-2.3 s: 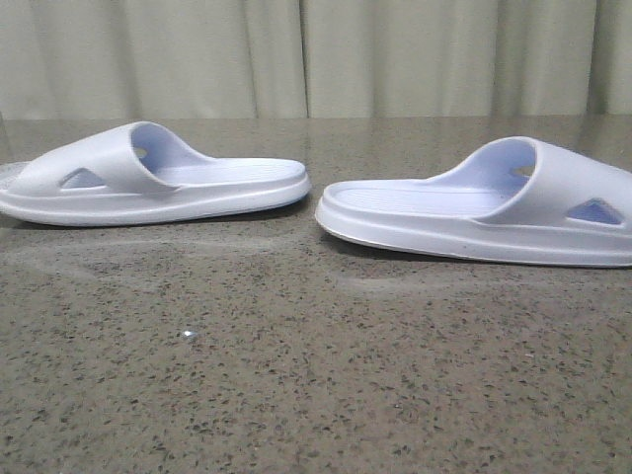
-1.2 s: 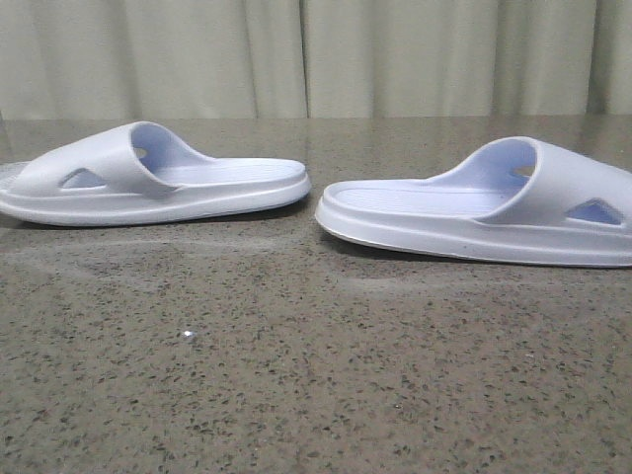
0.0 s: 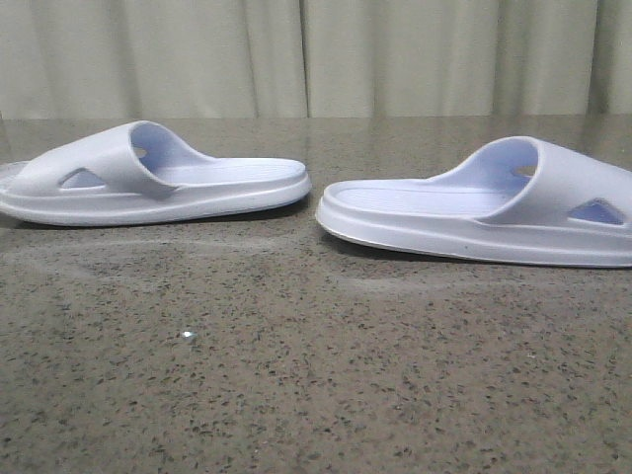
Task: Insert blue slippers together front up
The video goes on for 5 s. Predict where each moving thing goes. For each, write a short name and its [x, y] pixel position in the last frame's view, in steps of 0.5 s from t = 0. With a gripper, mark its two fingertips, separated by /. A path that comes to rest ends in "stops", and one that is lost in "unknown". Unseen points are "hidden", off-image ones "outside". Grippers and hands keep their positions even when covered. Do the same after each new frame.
light blue slipper: [150, 182] [150, 182] [150, 182] [150, 182] [150, 182] [150, 182] [150, 182] [150, 182] [148, 176] [143, 162] [134, 126]
left gripper: outside outside outside outside outside [15, 135]/[1, 214] [40, 146]/[4, 221] [32, 162]/[7, 219] [22, 159]/[8, 204] [11, 128]/[4, 170] outside

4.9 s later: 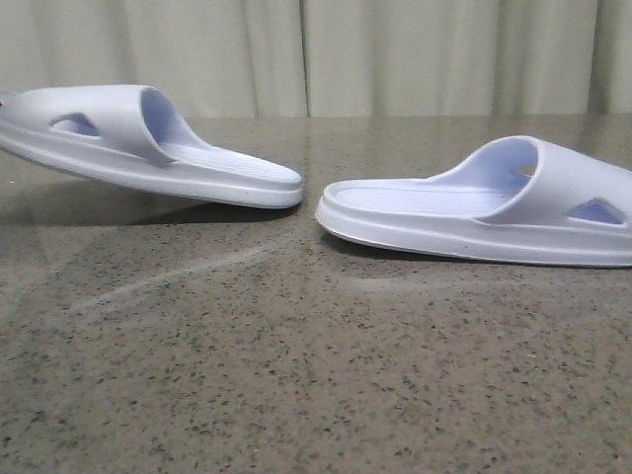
light blue slipper: [138, 151] [145, 73] [152, 60] [153, 60] [154, 61] [154, 62] [154, 62] [156, 57] [170, 42] [201, 22] [238, 5]
light blue slipper: [500, 210] [500, 210] [500, 210] [500, 210] [500, 210] [498, 207] [512, 172] hidden [492, 0] stops
left gripper: [2, 103]/[0, 143] outside outside outside outside outside outside outside outside outside [62, 0]/[42, 11]

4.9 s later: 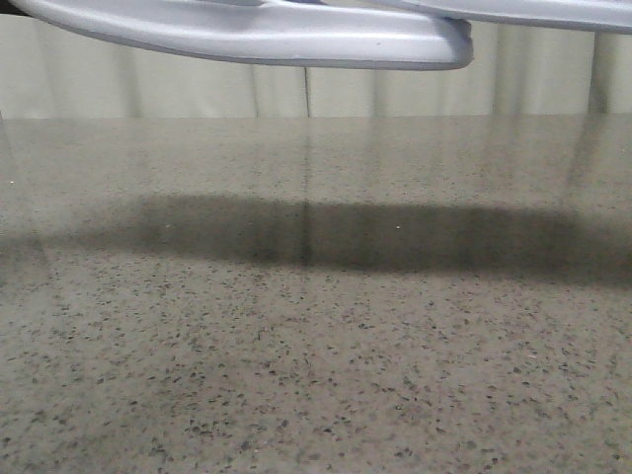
light blue slipper: [232, 5] [244, 9] [243, 13] [262, 35] [265, 40] [258, 70] [227, 137] [222, 177] [218, 203] [215, 219] [215, 218]
light blue slipper: [491, 0] [476, 0] [459, 0] [419, 9] [421, 16] [421, 36] [396, 109] [386, 140] [374, 149] [368, 155] [370, 159]
left gripper: [57, 0]/[38, 12] [69, 0]/[48, 7] [71, 0]/[49, 0] outside outside [111, 20]/[90, 40] [90, 71]/[71, 110] [71, 102]/[52, 150] [30, 104]/[20, 174] [6, 105]/[0, 188] outside
right gripper: outside outside outside [572, 16]/[590, 50] [578, 26]/[589, 76] [624, 2]/[594, 102] outside outside outside outside outside

